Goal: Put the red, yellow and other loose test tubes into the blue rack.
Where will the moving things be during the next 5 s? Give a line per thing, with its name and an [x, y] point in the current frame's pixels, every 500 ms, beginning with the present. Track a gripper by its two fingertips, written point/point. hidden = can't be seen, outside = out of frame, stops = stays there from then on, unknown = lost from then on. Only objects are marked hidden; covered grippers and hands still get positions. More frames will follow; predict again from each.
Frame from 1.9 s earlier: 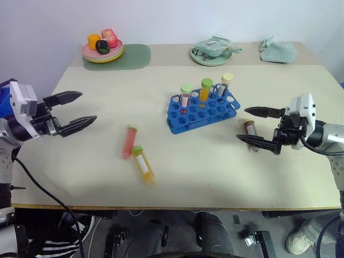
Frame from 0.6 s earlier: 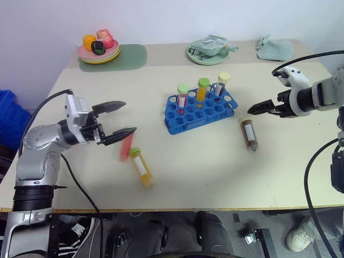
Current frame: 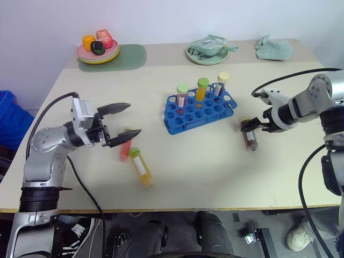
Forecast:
brown test tube with cream cap: [249, 134] [249, 134] [252, 130] [256, 125] [259, 94] [229, 73] [225, 81] [227, 87] [226, 88] [224, 91] [221, 96]
red test tube with light green cap: [126, 144] [126, 144] [126, 144] [126, 144] [125, 145] [125, 145] [122, 146] [122, 146] [120, 147] stops
left gripper: [131, 105]/[141, 130] [130, 108]/[141, 132] [130, 107]/[141, 132] [130, 106]/[140, 131] [127, 95]/[138, 120] [124, 88]/[136, 113] [119, 90]/[131, 116] stops
right gripper: [241, 130]/[262, 128] [239, 139]/[260, 138] [245, 135]/[261, 134] [250, 132]/[262, 130] [250, 104]/[262, 104] [216, 83]/[228, 84] [215, 88]/[227, 88] [217, 94]/[229, 93] [216, 94]/[229, 93] [214, 96]/[228, 94] [210, 92]/[231, 88]

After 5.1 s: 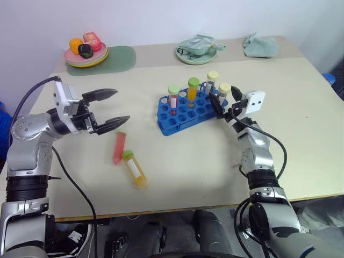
brown test tube with cream cap: [221, 97] [224, 97] [231, 99] [229, 98] [230, 99] stops
yellow test tube with green cap: [135, 169] [137, 169] [141, 167] [140, 167] [142, 167] [142, 166] [142, 166] [148, 164] [148, 162] [146, 162] [132, 150]
red test tube with light green cap: [119, 147] [121, 146] [127, 144] [125, 145] [127, 144] stops
left gripper: [118, 91]/[130, 116] [115, 102]/[130, 125] [118, 110]/[140, 121] [113, 132]/[138, 138] [121, 150]/[147, 150] [127, 156]/[152, 155] [133, 159]/[158, 157] [141, 160]/[153, 158] [141, 160]/[152, 158] [140, 161]/[150, 159] [126, 146]/[138, 144]
right gripper: [209, 91]/[232, 86] [230, 90]/[253, 76] [220, 99]/[233, 76] [214, 104]/[225, 81] [213, 106]/[224, 82] [212, 107]/[223, 84] [212, 108]/[223, 84] [212, 110]/[223, 87] [212, 110]/[223, 87] [211, 110]/[222, 88] [211, 112]/[222, 90]

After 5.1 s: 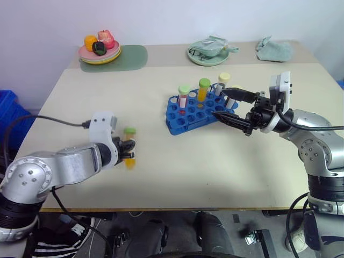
yellow test tube with green cap: [130, 148] [135, 106] [162, 86] [200, 80] [214, 90] [214, 95] [213, 93] [217, 96] stops
left gripper: [124, 143]/[135, 141] [129, 100]/[142, 103] [157, 81]/[169, 86] [195, 74]/[206, 79] [210, 84]/[221, 90] [210, 88]/[221, 94] [210, 87]/[220, 92] [213, 90]/[223, 95] stops
right gripper: [211, 112]/[221, 90] [210, 114]/[220, 92] [213, 115]/[224, 94] [220, 116]/[232, 97] [221, 114]/[234, 95] [222, 116]/[236, 98] [224, 117]/[238, 99] stops

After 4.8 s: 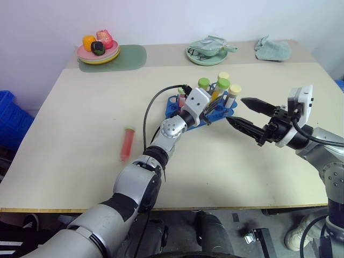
brown test tube with cream cap: [232, 99] [232, 99] [232, 99] [232, 99] [232, 99] [232, 99] [232, 99] [230, 102] [227, 108] stops
yellow test tube with green cap: [217, 96] [219, 100] [214, 98] [212, 95] [216, 101] [214, 100] [214, 97] [209, 96] [205, 95] [196, 104] [196, 102]
red test tube with light green cap: [127, 144] [127, 144] [127, 144] [127, 144] [127, 144] [127, 144] [127, 144] [129, 146] [131, 150] hidden hidden
left gripper: [213, 91]/[223, 96] [215, 94]/[225, 99] [210, 93]/[220, 98] [208, 90]/[218, 96] [210, 96]/[221, 104] [208, 96]/[218, 102] [208, 93]/[219, 98] [204, 91]/[214, 97] [201, 90]/[211, 96] [191, 99]/[202, 105] [190, 98]/[201, 104]
right gripper: [226, 117]/[240, 99] [225, 115]/[240, 97] [225, 114]/[240, 95] [232, 101]/[250, 85] [227, 93]/[246, 77] [219, 91]/[239, 74] [225, 100]/[243, 83] [225, 114]/[241, 95] [224, 114]/[240, 94] [223, 112]/[239, 93] [221, 112]/[236, 92]

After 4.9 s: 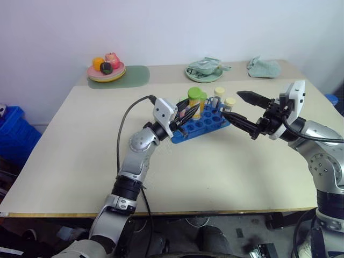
brown test tube with cream cap: [227, 110] [227, 110] [227, 110] [227, 108] [228, 107] [228, 106] [228, 106] [228, 106] [228, 105] [229, 104] [229, 102]
yellow test tube with green cap: [195, 103] [198, 101] [198, 101] [210, 100] [212, 103] [212, 105] [211, 105] [210, 109] stops
left gripper: [190, 98]/[200, 104] [192, 97]/[203, 103] [193, 96]/[204, 101] [205, 96]/[215, 101] [208, 99]/[218, 104] [208, 101]/[217, 105] [207, 101]/[216, 106] [202, 96]/[216, 107] [184, 94]/[202, 111] [137, 98]/[158, 112] [109, 110]/[131, 119]
right gripper: [221, 112]/[236, 92] [221, 112]/[236, 92] [221, 112]/[236, 92] [220, 111]/[236, 91] [221, 111]/[237, 91] [221, 111]/[237, 91] [221, 111]/[238, 91] [221, 110]/[238, 91] [221, 113]/[236, 93] [219, 125]/[231, 103] [218, 130]/[227, 107]

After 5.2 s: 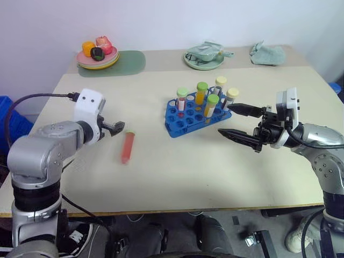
red test tube with light green cap: [128, 147] [127, 147] [127, 147] [127, 147] [126, 147] [127, 147] [130, 147] [130, 135] [130, 114] [167, 95] [186, 95]
left gripper: [103, 117]/[125, 123] [113, 128]/[136, 132] [108, 146]/[131, 149] [108, 151]/[131, 154] [113, 154]/[137, 156] [116, 154]/[139, 155] [122, 154]/[135, 154] [124, 141]/[134, 143] [124, 121]/[135, 123] [162, 99]/[172, 105] [180, 97]/[191, 104]
right gripper: [217, 130]/[227, 106] [216, 125]/[226, 102] [216, 123]/[226, 101] [218, 129]/[226, 106] [221, 140]/[227, 115] [220, 146]/[225, 119] [219, 145]/[224, 119] [219, 144]/[224, 118] [218, 143]/[224, 118] stops

